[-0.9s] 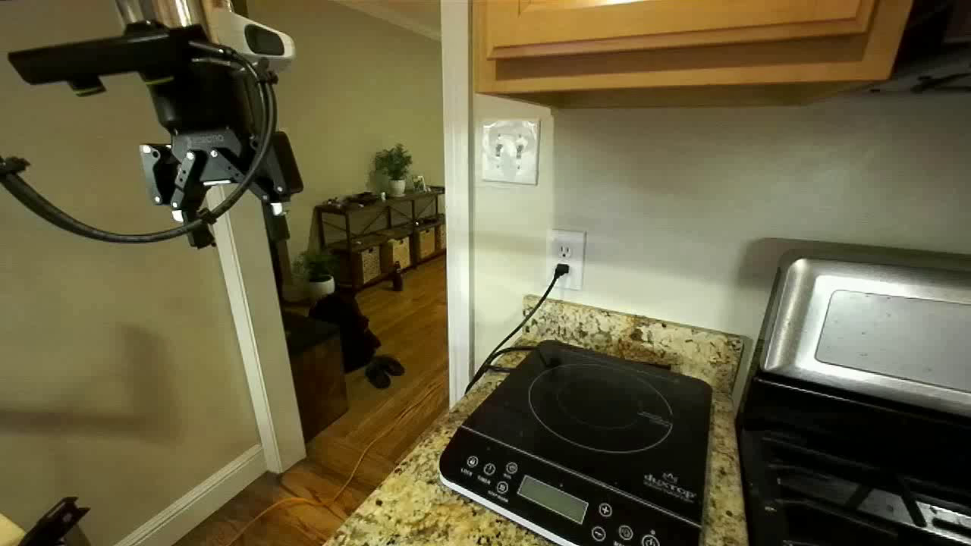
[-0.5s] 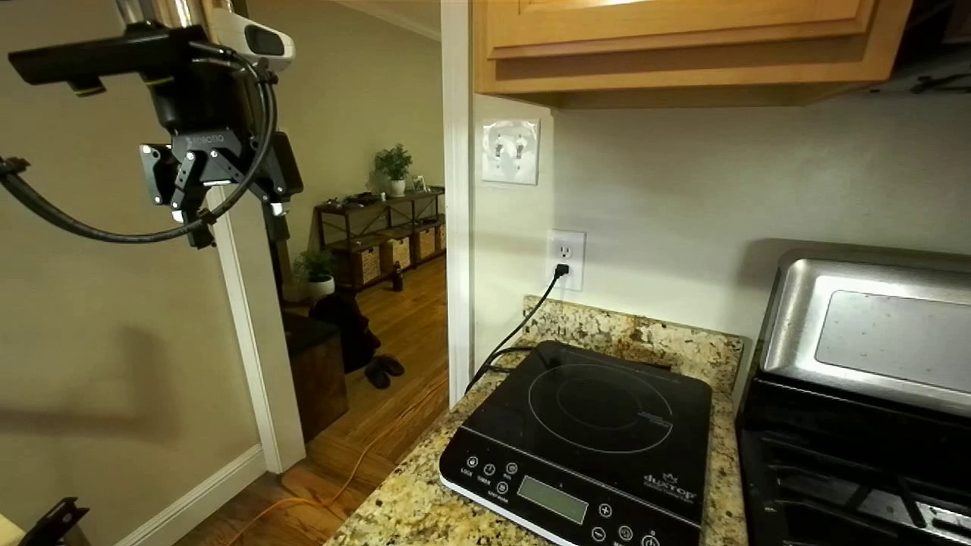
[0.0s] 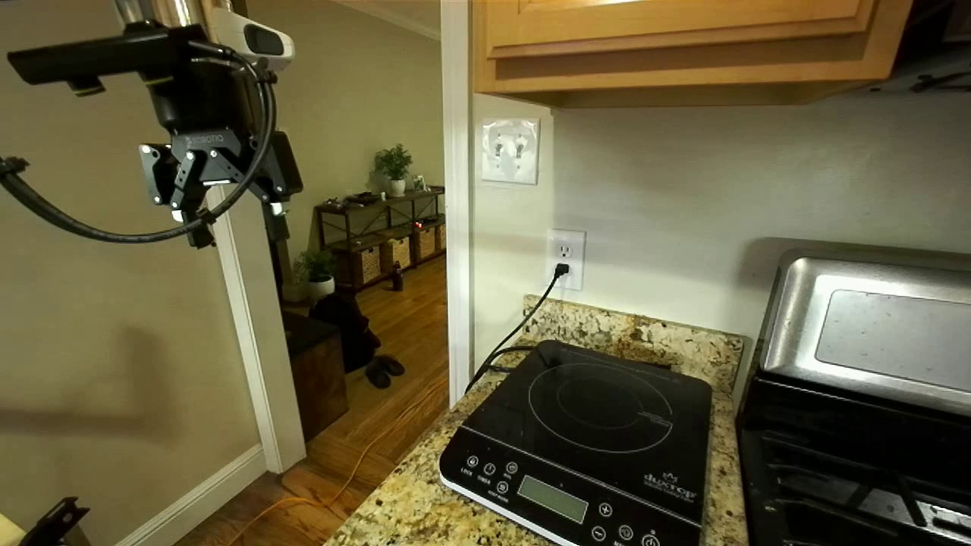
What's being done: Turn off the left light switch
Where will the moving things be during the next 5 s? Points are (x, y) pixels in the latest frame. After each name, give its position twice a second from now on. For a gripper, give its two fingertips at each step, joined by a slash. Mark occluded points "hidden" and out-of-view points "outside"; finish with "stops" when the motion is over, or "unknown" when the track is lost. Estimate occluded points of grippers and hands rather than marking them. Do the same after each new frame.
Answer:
gripper: (280, 240)/(208, 244) (311, 225)/(247, 230) (368, 199)/(323, 199) (391, 194)/(362, 185) (393, 192)/(365, 182) (393, 191)/(378, 173) (413, 181)/(409, 154) (425, 178)/(423, 148) (443, 174)/(448, 138) (459, 180)/(468, 143) (462, 178)/(470, 140)

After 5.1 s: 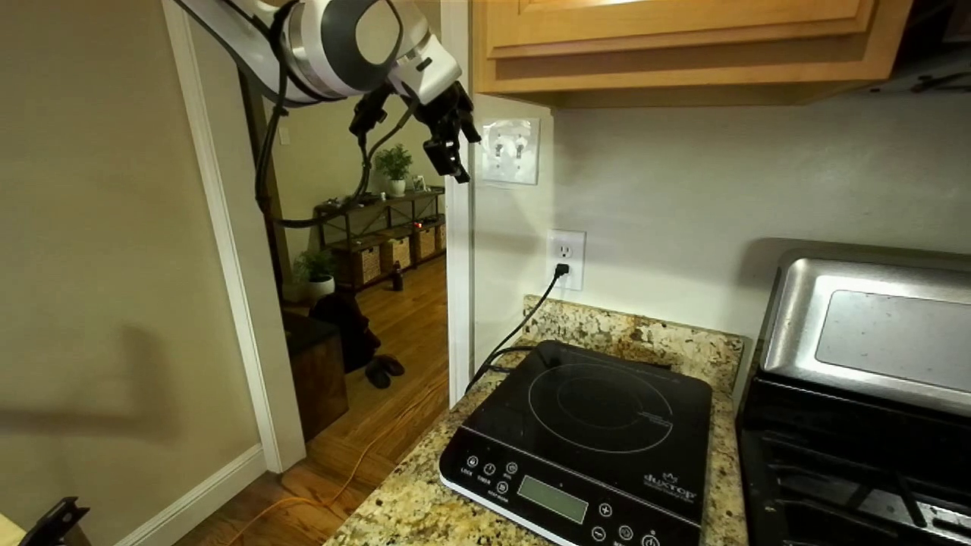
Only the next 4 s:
gripper: (466, 179)/(475, 141) (490, 178)/(498, 142) (490, 178)/(496, 144) (491, 176)/(497, 142) (496, 197)/(503, 166) (478, 207)/(481, 180) (433, 200)/(428, 181) (410, 196)/(398, 189) (406, 198)/(394, 192)

